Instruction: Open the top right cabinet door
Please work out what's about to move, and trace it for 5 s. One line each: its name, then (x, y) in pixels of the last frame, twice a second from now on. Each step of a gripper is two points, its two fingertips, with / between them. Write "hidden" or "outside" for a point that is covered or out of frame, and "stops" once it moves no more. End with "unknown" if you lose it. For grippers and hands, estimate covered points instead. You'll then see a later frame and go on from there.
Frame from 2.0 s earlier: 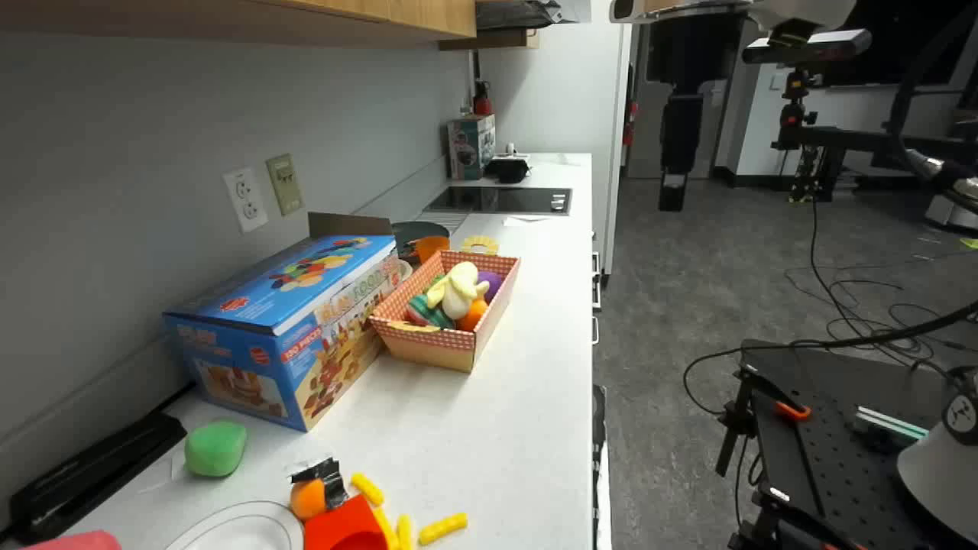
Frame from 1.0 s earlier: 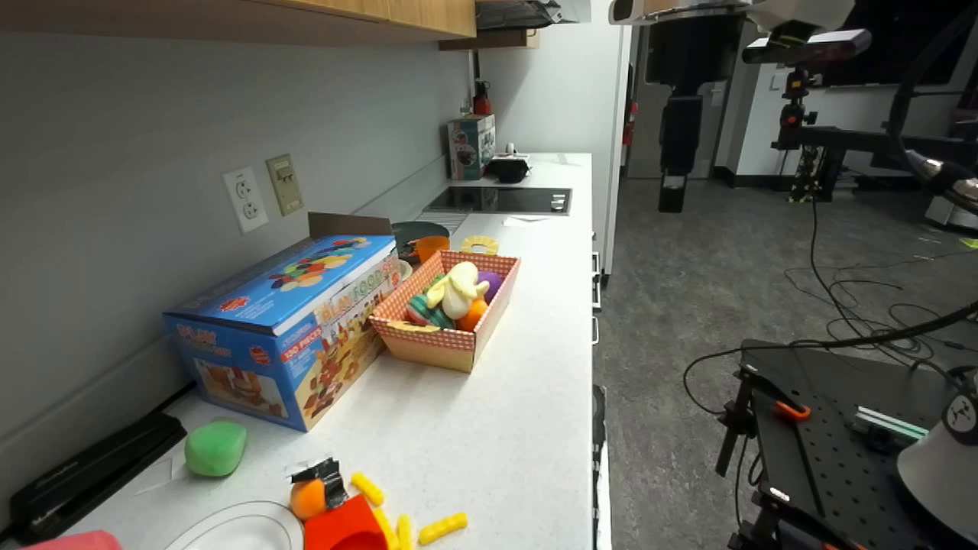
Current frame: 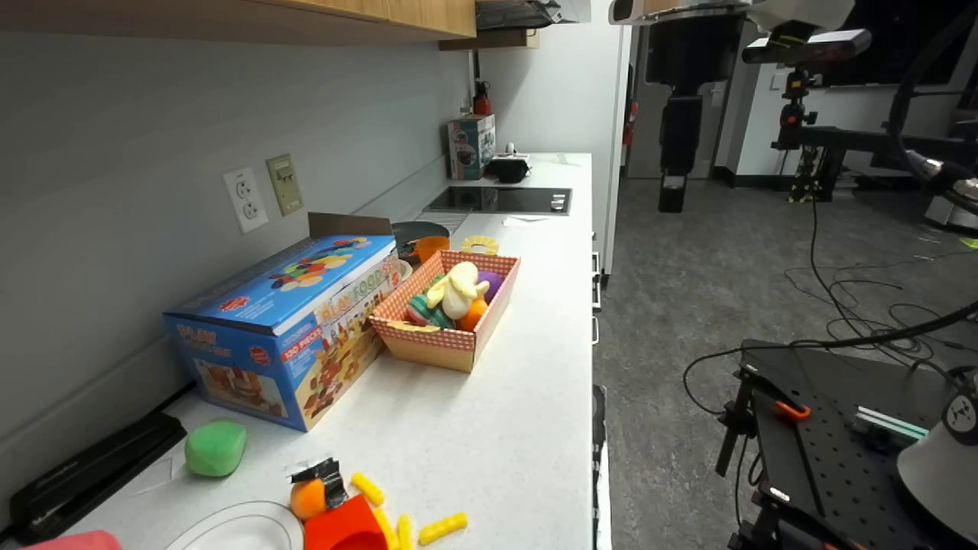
black robot gripper: (671, 209)/(669, 200) (666, 198)/(665, 190) (649, 136)/(653, 133) (636, 67)/(643, 69) outside outside outside outside outside outside outside

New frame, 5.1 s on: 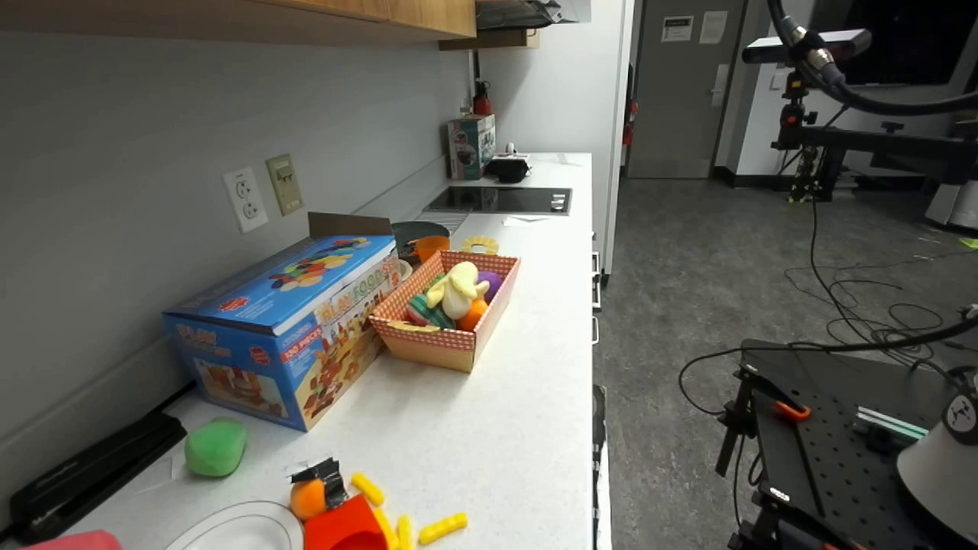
wooden cabinet door: (434, 15) (434, 15) (434, 15) (440, 15) (459, 15) (480, 14) (490, 14) (495, 14) (503, 14) (513, 14) (519, 14)

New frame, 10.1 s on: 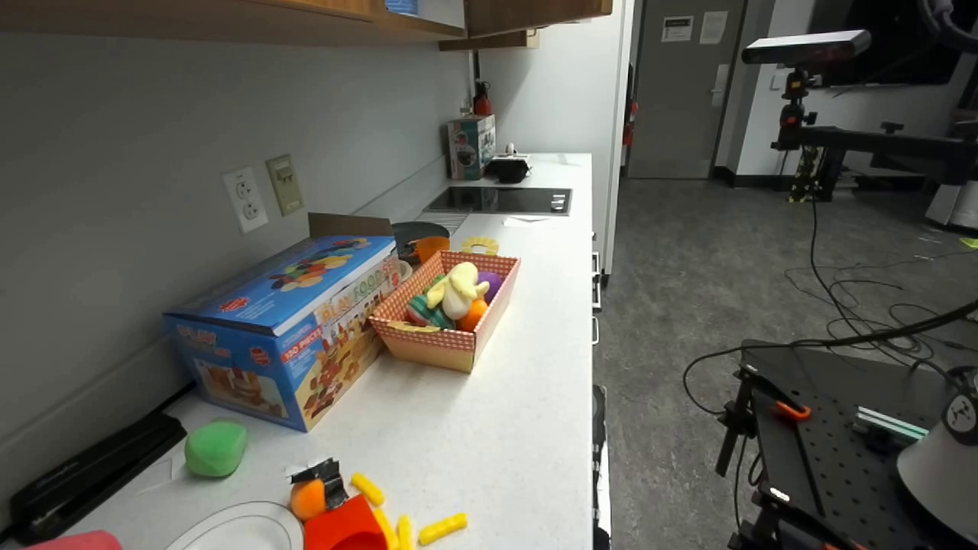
wooden cabinet door: (533, 14) (533, 14) (533, 14) (533, 14) (533, 14) (533, 14) (533, 14) (535, 14) (550, 14) (572, 15) (576, 15)

